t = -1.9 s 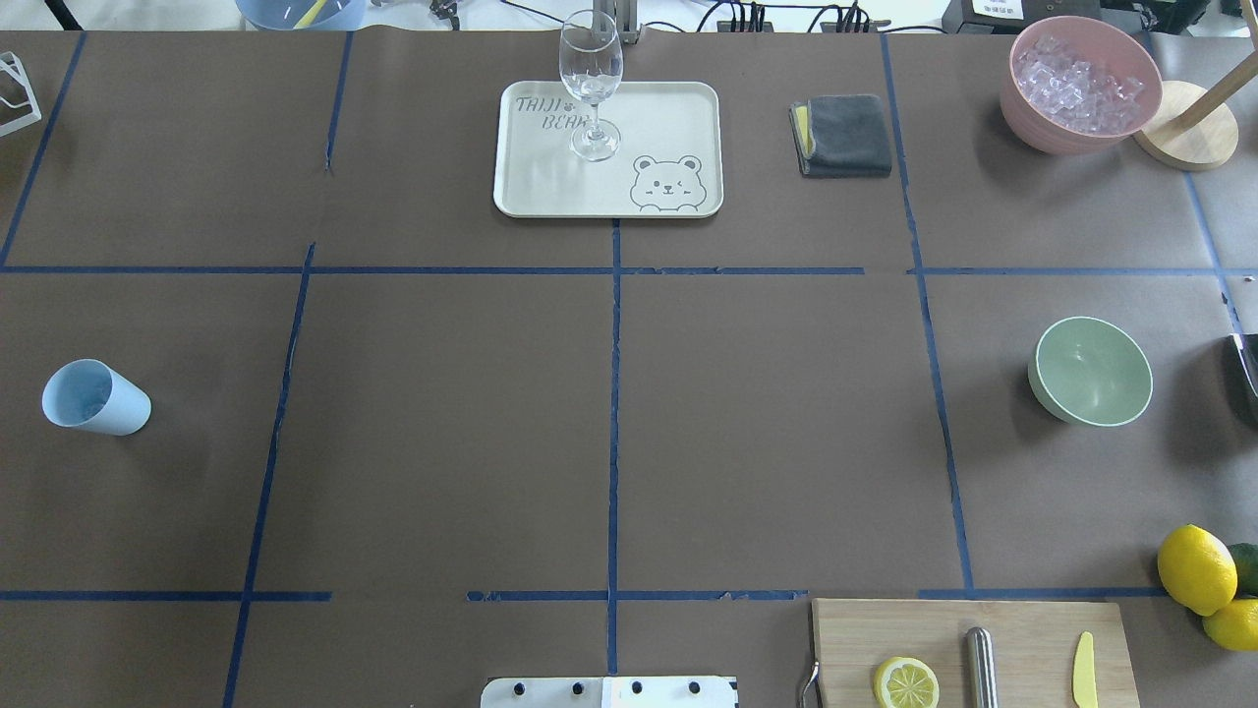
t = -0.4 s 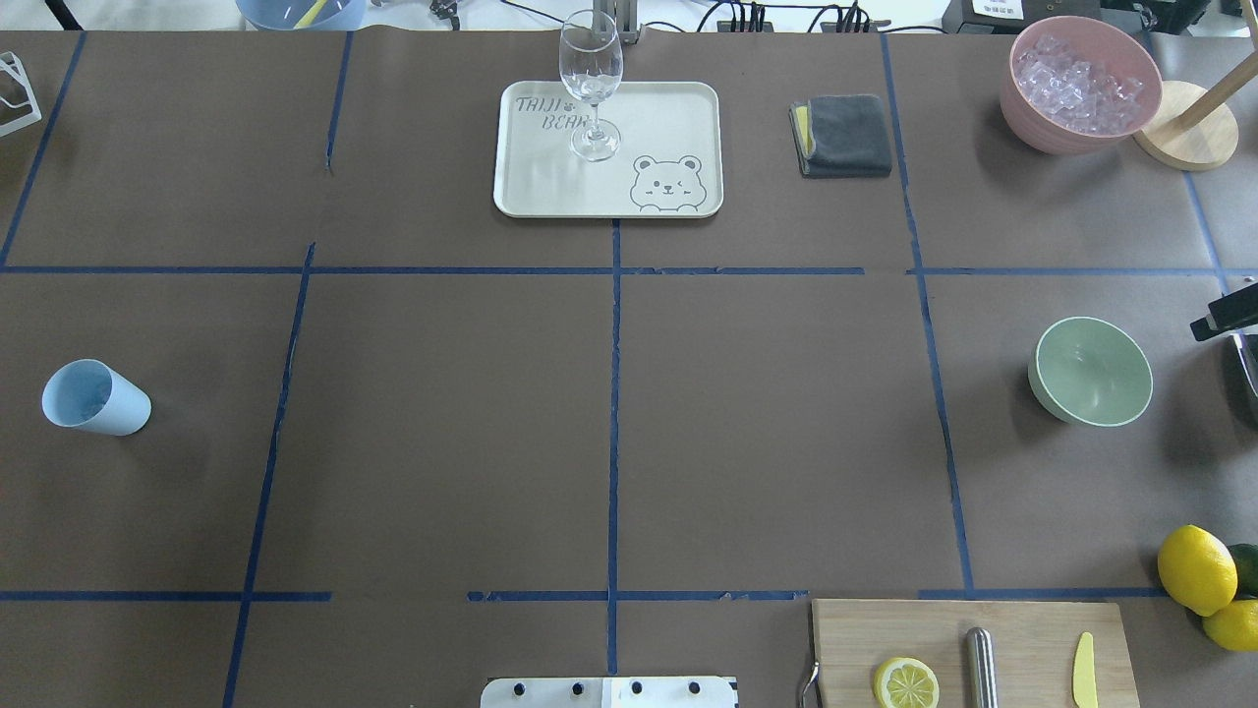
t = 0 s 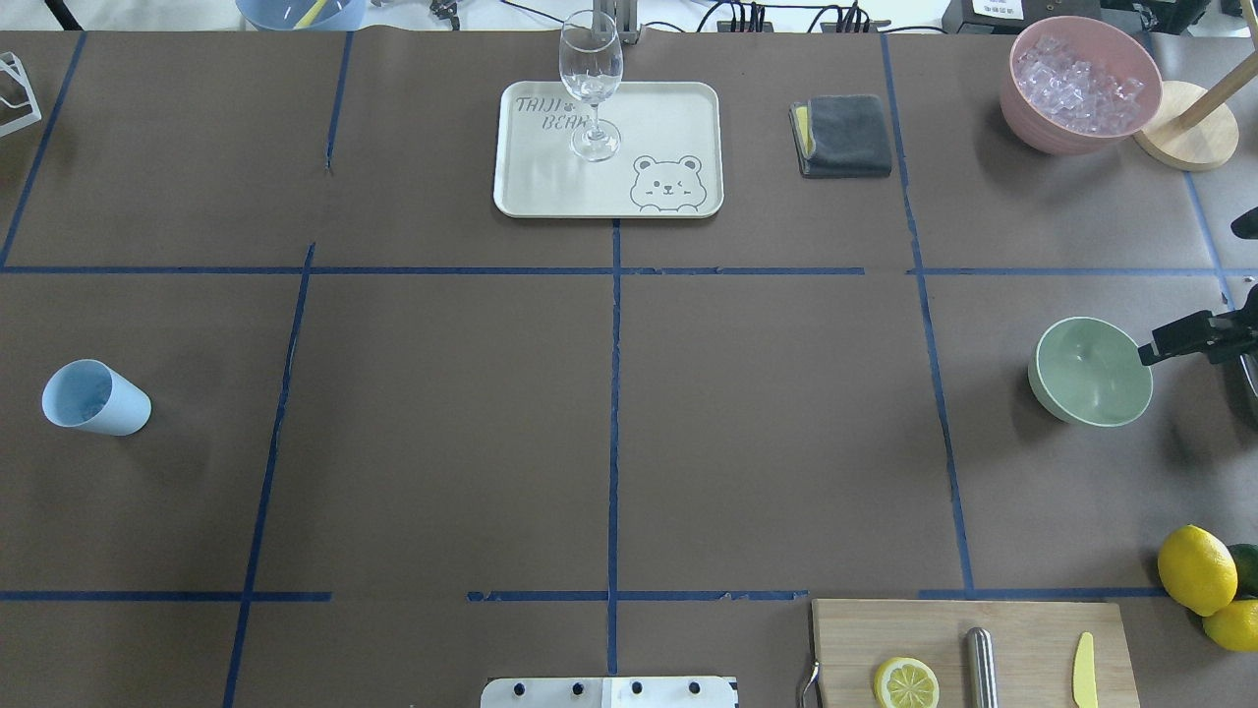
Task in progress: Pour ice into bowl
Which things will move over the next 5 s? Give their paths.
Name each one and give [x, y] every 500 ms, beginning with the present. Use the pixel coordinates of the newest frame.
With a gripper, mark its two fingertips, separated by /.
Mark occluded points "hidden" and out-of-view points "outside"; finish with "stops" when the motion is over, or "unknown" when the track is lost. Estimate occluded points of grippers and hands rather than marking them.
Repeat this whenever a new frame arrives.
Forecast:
green bowl: [1089, 372] [1089, 372] [1089, 372] [1002, 352] [913, 331] [761, 350] [578, 388] [502, 404] stops
robot's right gripper: [1145, 358]/[1208, 356] [1115, 390]/[1176, 385] [1115, 394]/[1147, 390] [1108, 376]/[1112, 376] [984, 343]/[988, 343] [752, 386]/[756, 387] [588, 426]/[592, 428] [549, 433]/[553, 435] [538, 428]/[554, 437] [558, 336]/[622, 376] [697, 297]/[762, 343]

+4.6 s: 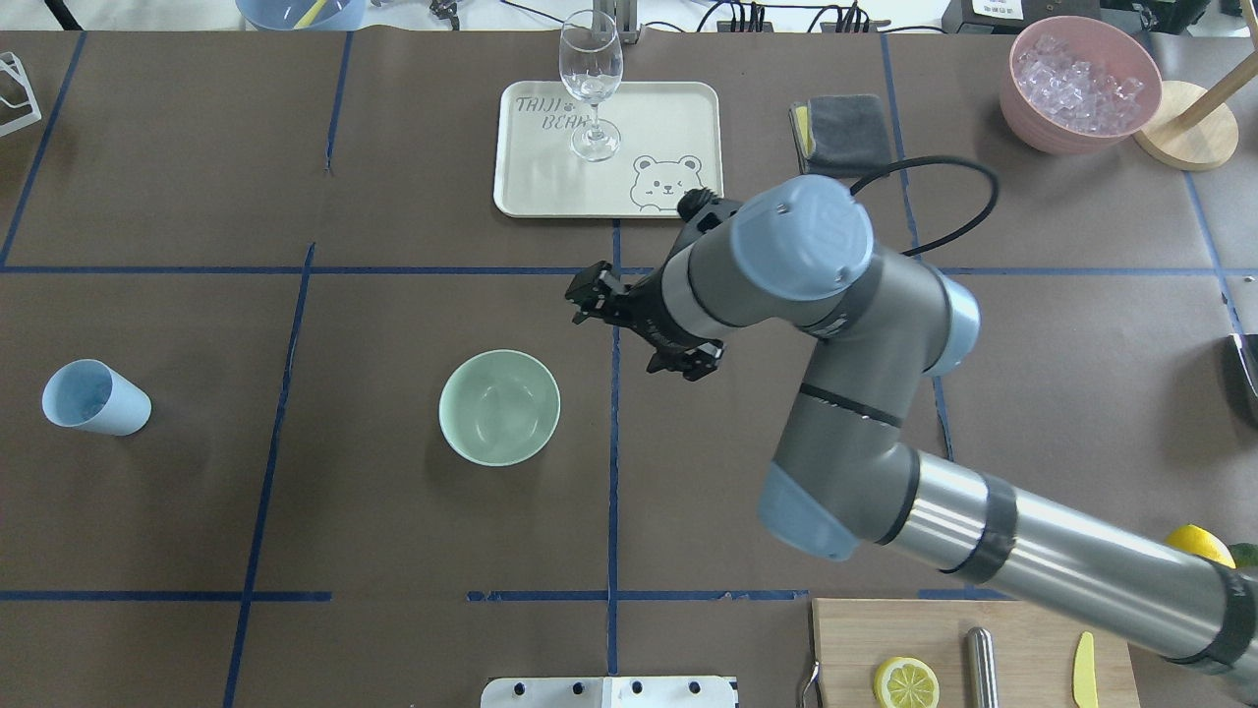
robot's left gripper: outside outside outside outside/[12, 349] outside outside/[34, 421] [4, 447]/[70, 455] [41, 446]/[109, 453] [71, 439]/[139, 445] [52, 426]/[123, 431] [55, 416]/[127, 420]
robot's right gripper: [592, 317]/[658, 361] [707, 297]/[773, 343] [723, 300]/[788, 346] [726, 302]/[790, 348] [721, 300]/[787, 347] [721, 301]/[786, 347] [731, 304]/[797, 351] [737, 308]/[803, 354] [742, 310]/[808, 357] stops

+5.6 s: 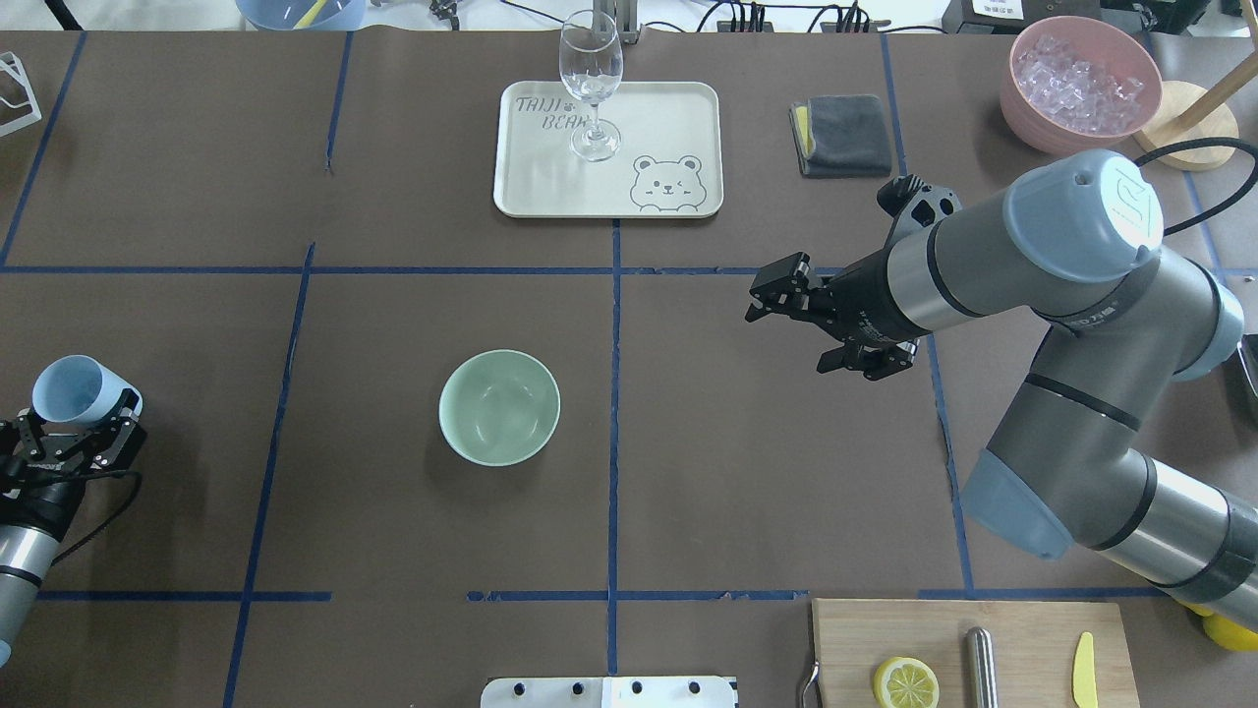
light blue cup: [87, 393] [87, 391] [127, 371] [266, 349] [372, 342] [443, 360] [427, 356] [407, 345] [387, 343] stops
clear ice cubes: hidden hidden hidden [270, 355] [370, 348] [440, 362] hidden hidden [507, 417] stops
robot's left gripper: [56, 392]/[132, 393] [69, 382]/[143, 382] [108, 361]/[164, 365] [271, 327]/[325, 348] [358, 310]/[408, 344] [427, 323]/[458, 363] [428, 314]/[430, 351] [411, 297]/[394, 327] [398, 306]/[376, 331] [401, 309]/[384, 335] [385, 304]/[386, 335]
robot's right gripper: [752, 316]/[817, 362] [751, 316]/[816, 362] [750, 315]/[816, 361] [760, 320]/[826, 366] [786, 334]/[850, 379] [791, 337]/[854, 382] [792, 337]/[855, 382] [800, 339]/[862, 384] stops

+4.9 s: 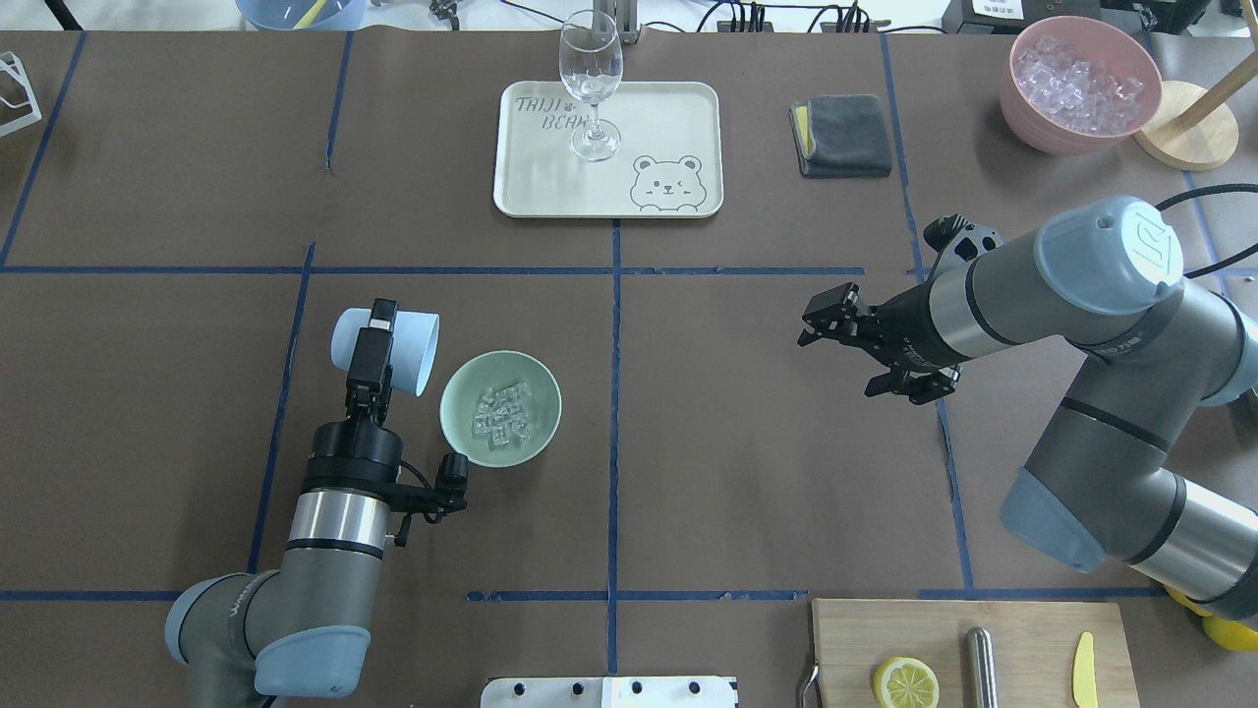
light blue cup: [385, 348] [361, 352] [336, 357] [256, 350] [162, 350] [111, 355] [81, 362] [74, 362] [76, 364] stops
robot's left gripper: [387, 303]/[385, 333] [365, 311]/[367, 342] [333, 321]/[350, 357] [230, 320]/[278, 353] [142, 329]/[206, 345] [89, 345]/[148, 350] [69, 356]/[125, 355] [71, 353]/[127, 351] [73, 354]/[129, 351] [72, 355]/[128, 353] [52, 362]/[130, 359]
robot's right gripper: [804, 340]/[865, 386] [799, 335]/[861, 381] [792, 331]/[854, 377] [788, 327]/[850, 374] [787, 327]/[849, 374] [789, 322]/[851, 370] stops

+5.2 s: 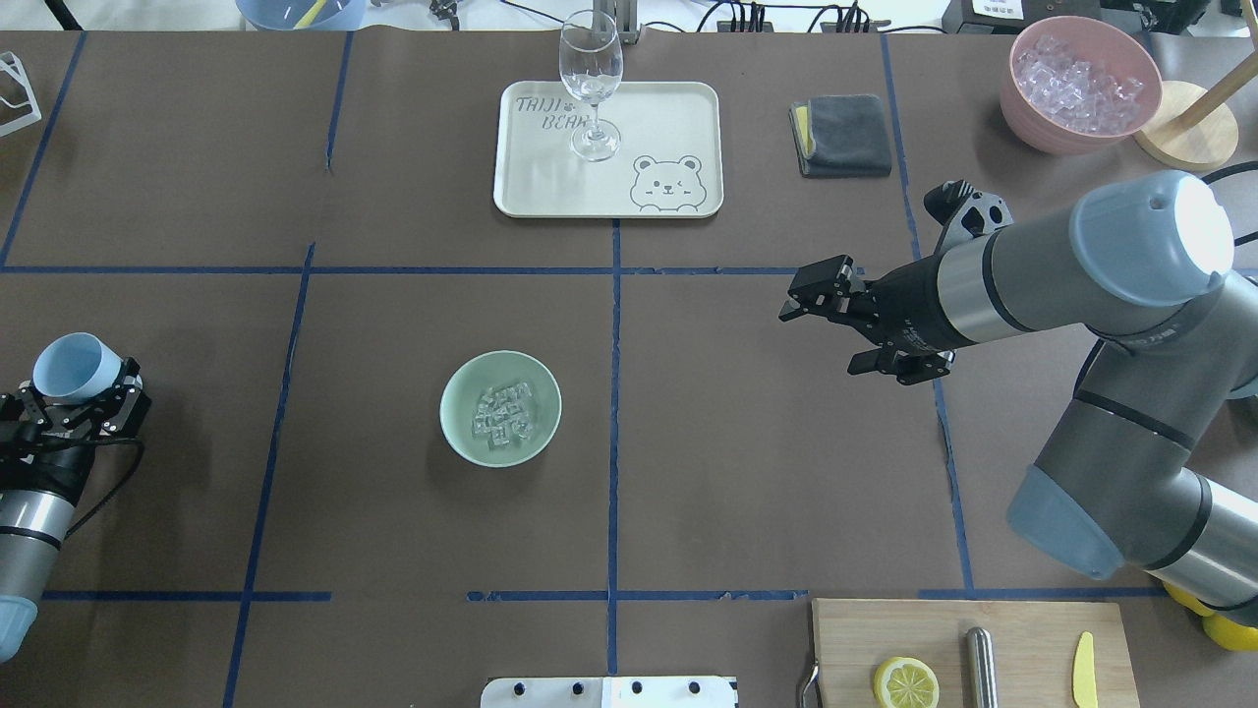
green bowl: [499, 407] [499, 407] [499, 407] [499, 407] [499, 407] [499, 407] [499, 407] [499, 407] [499, 407] [499, 407] [534, 395]
clear ice cubes: [503, 413] [503, 413] [503, 413] [503, 413] [503, 413] [503, 413] [503, 413] [503, 413] [503, 413] [503, 413] [534, 403]
robot's left gripper: [53, 365]/[130, 363] [45, 384]/[122, 388] [51, 388]/[125, 394] [6, 366]/[86, 371] outside/[76, 360] outside/[71, 355] outside outside outside stops
robot's right gripper: [786, 315]/[848, 364] [787, 316]/[850, 364] [786, 314]/[848, 363] [786, 315]/[849, 363] [786, 317]/[848, 365] [733, 342]/[797, 386] [650, 374]/[718, 414] [558, 396]/[628, 431] [520, 396]/[589, 428] [526, 418]/[577, 438] [551, 428]/[556, 430]

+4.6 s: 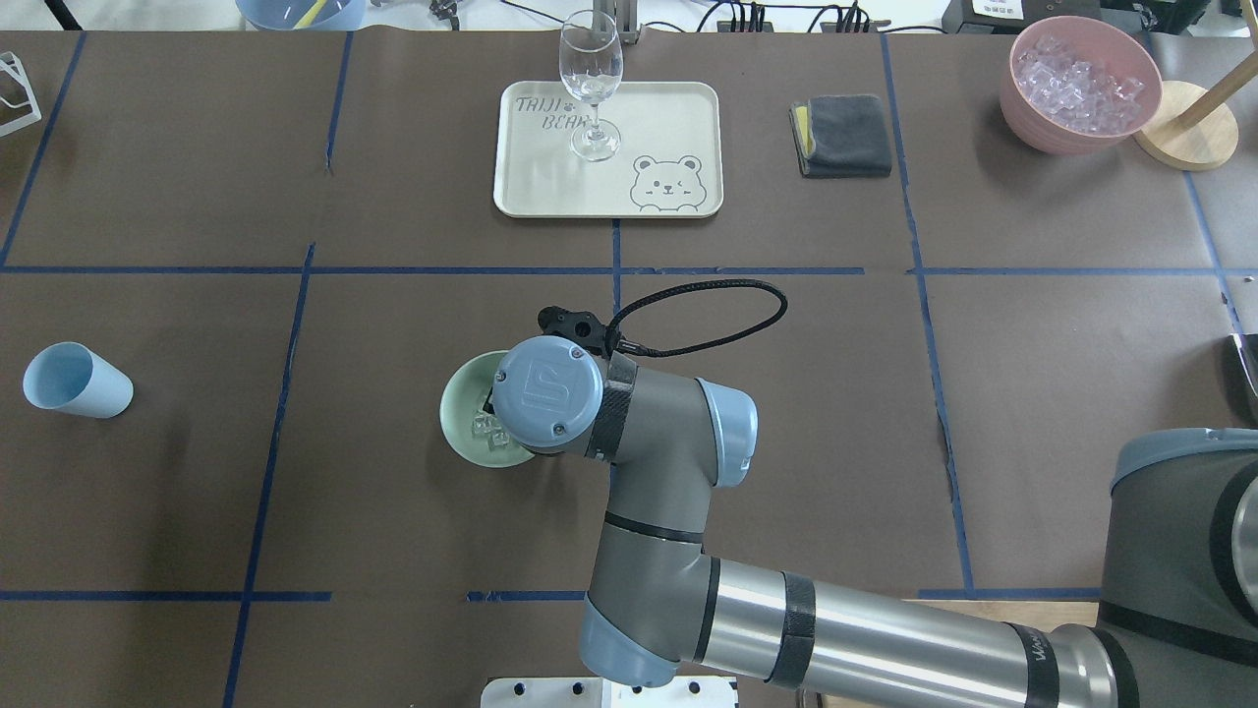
green bowl: [499, 407] [544, 391] [626, 378] [808, 373] [969, 386] [1066, 396] [1081, 415] stops
clear ice cubes: [503, 413] [543, 400] [618, 390] [788, 385] [945, 397] [1044, 406] [1057, 424] stops
robot's right gripper: [533, 423]/[572, 439] [552, 422]/[557, 424] [678, 400]/[683, 402] [849, 390]/[853, 392] [1014, 393]/[1018, 394] [1103, 403]/[1107, 403] [1111, 419]/[1114, 419] [1102, 417]/[1120, 417] [1150, 364]/[1204, 373] [1233, 350]/outside outside

